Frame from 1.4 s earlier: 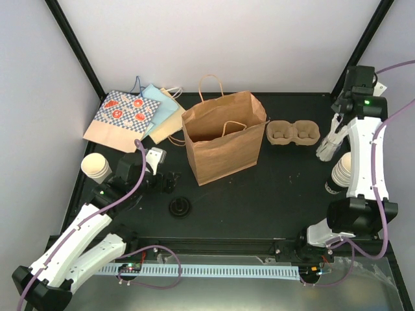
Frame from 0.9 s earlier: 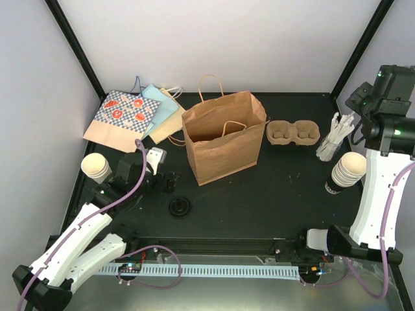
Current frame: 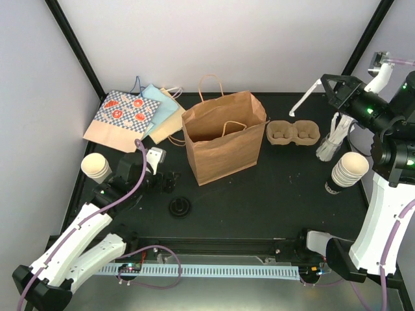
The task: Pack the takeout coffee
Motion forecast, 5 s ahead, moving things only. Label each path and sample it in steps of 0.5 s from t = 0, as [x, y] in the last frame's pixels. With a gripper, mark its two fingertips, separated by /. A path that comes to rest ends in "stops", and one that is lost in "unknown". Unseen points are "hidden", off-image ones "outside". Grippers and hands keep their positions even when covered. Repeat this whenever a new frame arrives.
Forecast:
white wrapped straw with bent end: [305, 97] [285, 94] [265, 91] [247, 89] hidden hidden hidden hidden hidden hidden hidden
robot's right gripper: [325, 77]/[325, 77] [307, 67]/[307, 67] [283, 64]/[283, 64] [261, 65]/[261, 65] [244, 81]/[246, 81] [238, 84]/[254, 86] [288, 92]/[310, 96] [328, 112]/[343, 119] [339, 117]/[349, 123] [335, 110]/[342, 115] [334, 112]/[342, 117]

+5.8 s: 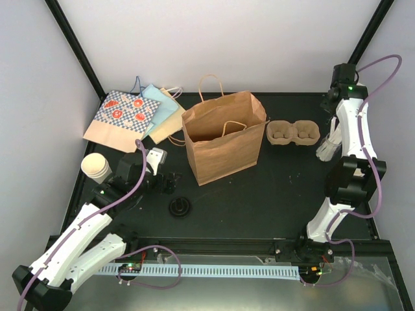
straight white wrapped straw: [332, 134] [332, 134] [332, 134] [332, 134] [332, 134] [332, 133] [339, 107] [307, 99] [279, 91] [245, 98] [235, 104]
robot's right gripper: [340, 110]/[340, 111] [345, 105]/[346, 105] [338, 106]/[345, 110] [334, 109]/[341, 113] [334, 111]/[339, 113] [338, 110]/[338, 110] [352, 91]/[353, 91] [336, 60]/[336, 60] [282, 54]/[282, 54] [252, 52]/[252, 52] [227, 75]/[238, 71]

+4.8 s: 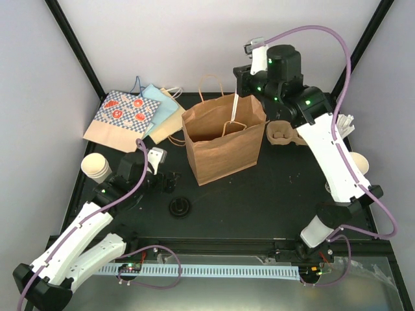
robot's left gripper: [159, 168]/[180, 175] [159, 168]/[180, 175] [158, 167]/[180, 175] [156, 165]/[179, 172] [159, 163]/[181, 171] [154, 156]/[177, 162] [129, 144]/[155, 144] [129, 147]/[154, 148] [126, 145]/[151, 146] [131, 142]/[155, 145] [131, 142]/[155, 145]
robot's right gripper: [236, 70]/[236, 70] [219, 93]/[242, 81] [265, 114]/[297, 106] [270, 143]/[300, 137] [270, 159]/[294, 155] [285, 150]/[307, 149] [286, 150]/[306, 149] [282, 144]/[305, 143] [283, 141]/[308, 141] stops

